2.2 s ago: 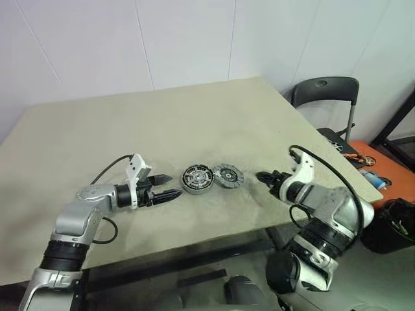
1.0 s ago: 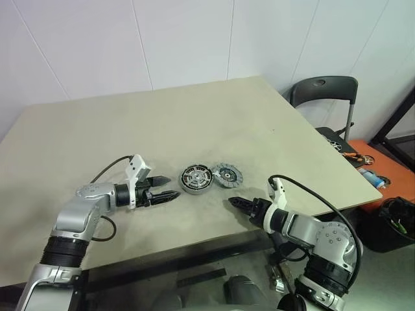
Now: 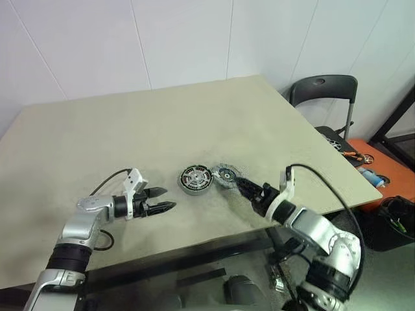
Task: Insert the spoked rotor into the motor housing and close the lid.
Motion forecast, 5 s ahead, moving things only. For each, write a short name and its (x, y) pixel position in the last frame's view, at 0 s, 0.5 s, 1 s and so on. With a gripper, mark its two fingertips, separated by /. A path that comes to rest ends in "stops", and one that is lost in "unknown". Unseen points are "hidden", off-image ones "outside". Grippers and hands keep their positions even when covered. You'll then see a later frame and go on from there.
round metal motor housing with spoked rotor: (196, 179) (196, 179) (198, 180) (202, 180) (202, 180) (203, 180) (203, 180) (203, 178) (186, 178) (207, 174) (199, 162)
round grey motor lid: (228, 176) (228, 176) (229, 176) (232, 177) (232, 177) (233, 178) (233, 175) (232, 168) (209, 158) (230, 164) (219, 167)
left gripper: (168, 190)/(176, 203) (187, 171)/(198, 185) (188, 165)/(200, 178) (186, 165)/(198, 178) (185, 165)/(198, 177) (186, 165)/(198, 177) (187, 166)/(199, 179) (188, 167)/(200, 179) (190, 167)/(201, 179) (185, 172)/(197, 183) (187, 167)/(200, 179)
right gripper: (235, 178)/(237, 183) (246, 141)/(248, 147) (250, 144)/(239, 157) (238, 183)/(233, 196) (233, 188)/(228, 200) (240, 180)/(235, 192) (243, 175)/(240, 185) (243, 171)/(244, 177) (220, 163)/(222, 167) (239, 165)/(240, 169) (226, 169)/(228, 172)

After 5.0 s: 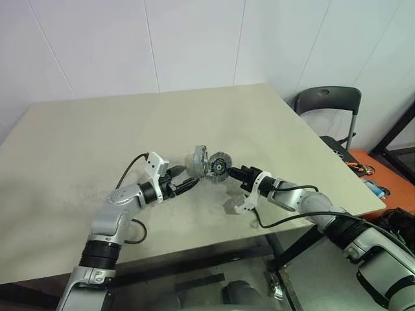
round metal motor housing with spoked rotor: (199, 162) (200, 167) (191, 165) (182, 167) (172, 174) (161, 183) stops
round grey motor lid: (219, 167) (219, 167) (207, 164) (194, 161) (188, 162) (179, 160) (187, 167) (196, 180) (197, 184) stops
left gripper: (187, 167)/(200, 179) (189, 167)/(201, 178) (193, 162)/(206, 173) (191, 156)/(204, 168) (176, 150)/(189, 164) (167, 148)/(178, 161) (170, 152)/(180, 164) (173, 153)/(185, 165) (178, 155)/(189, 168) (164, 151)/(176, 163) (166, 155)/(178, 168)
right gripper: (226, 169)/(228, 172) (226, 169)/(228, 172) (214, 161)/(215, 165) (200, 155)/(201, 158) (196, 155)/(198, 159) (187, 154)/(189, 157) (186, 155)/(188, 158) (205, 128)/(208, 137) (211, 187)/(214, 182) (191, 182)/(195, 183) (230, 168)/(232, 172)

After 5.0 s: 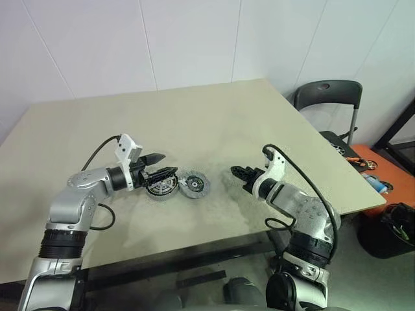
round metal motor housing with spoked rotor: (162, 185) (163, 185) (161, 186) (155, 188) (155, 187) (156, 187) (159, 186) (185, 178) (191, 181) (191, 183) (203, 170)
round grey motor lid: (195, 185) (196, 184) (194, 184) (187, 185) (188, 181) (188, 176) (191, 174) (215, 163) (222, 171) (211, 159) (216, 168)
left gripper: (166, 155)/(178, 168) (167, 157)/(180, 169) (165, 159)/(178, 171) (167, 157)/(180, 170) (168, 157)/(181, 169) (168, 157)/(181, 169) (170, 157)/(182, 169) (174, 157)/(186, 170) (176, 158)/(187, 170) (174, 158)/(187, 170) (171, 156)/(184, 167)
right gripper: (230, 168)/(232, 172) (200, 193)/(204, 197) (198, 196)/(201, 200) (193, 190)/(196, 195) (193, 185)/(196, 189) (193, 179)/(195, 183) (195, 178)/(198, 181) (219, 169)/(222, 173) (228, 176)/(230, 179) (218, 162)/(220, 170) (207, 161)/(211, 167)

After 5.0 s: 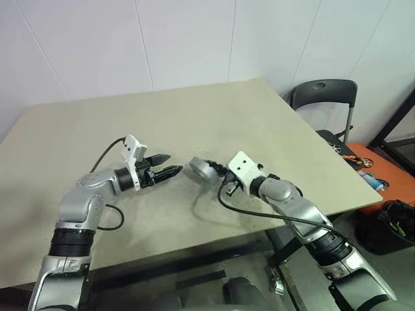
round metal motor housing with spoked rotor: (203, 170) (205, 181) (209, 179) stops
round grey motor lid: (216, 168) (206, 164) (212, 172) (213, 175) (213, 177) stops
left gripper: (171, 156)/(184, 167) (165, 145)/(178, 154) (164, 146)/(177, 155) (164, 147)/(177, 156) (164, 149)/(177, 158) (165, 151)/(178, 159) stops
right gripper: (207, 161)/(211, 167) (211, 161)/(211, 168) (216, 168)/(217, 175) (219, 173)/(221, 181) (224, 176)/(224, 185) (229, 179)/(228, 189) (226, 168)/(221, 179) (210, 166)/(203, 176) (214, 159)/(206, 167) (215, 166)/(203, 174) (212, 173)/(199, 182)

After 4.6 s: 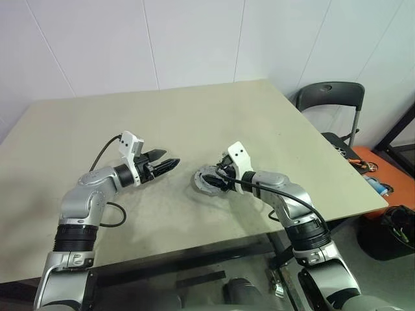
round grey motor lid: (211, 179) (211, 179) (213, 178) (217, 177) (216, 178) (217, 178) (215, 179) (213, 178) (212, 173) (213, 171) (217, 172)
right gripper: (215, 168)/(202, 176) (212, 174)/(199, 183) (214, 172)/(202, 180) (219, 169)/(207, 177) (218, 168)/(205, 179) (219, 168)/(206, 180) (217, 169)/(205, 181) (215, 168)/(203, 180) (214, 162)/(202, 175) (216, 161)/(203, 173) (221, 163)/(208, 175)

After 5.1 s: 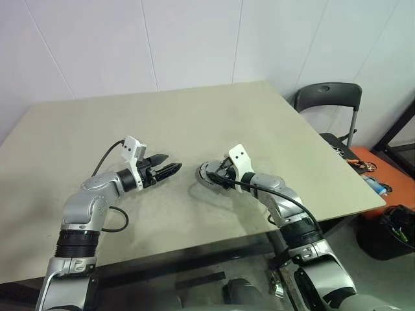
round grey motor lid: (216, 173) (213, 172) (209, 170) (207, 170) (208, 170) (210, 170) (211, 171) (211, 172) (215, 174) stops
left gripper: (169, 155)/(182, 164) (169, 156)/(183, 164) (170, 157)/(184, 164) (173, 157)/(186, 165) (184, 159)/(193, 165) (196, 160)/(200, 166) (203, 162)/(206, 167) (208, 163)/(211, 168) (209, 165)/(213, 170) (208, 168)/(211, 173) (207, 170)/(209, 174)
right gripper: (219, 163)/(206, 174) (212, 161)/(202, 171) (206, 160)/(198, 169) (201, 160)/(195, 169) (201, 161)/(195, 170) (202, 162)/(195, 171) (204, 163)/(196, 173) (206, 164)/(198, 174) (212, 165)/(202, 175) (217, 167)/(206, 178) (217, 167)/(205, 178)

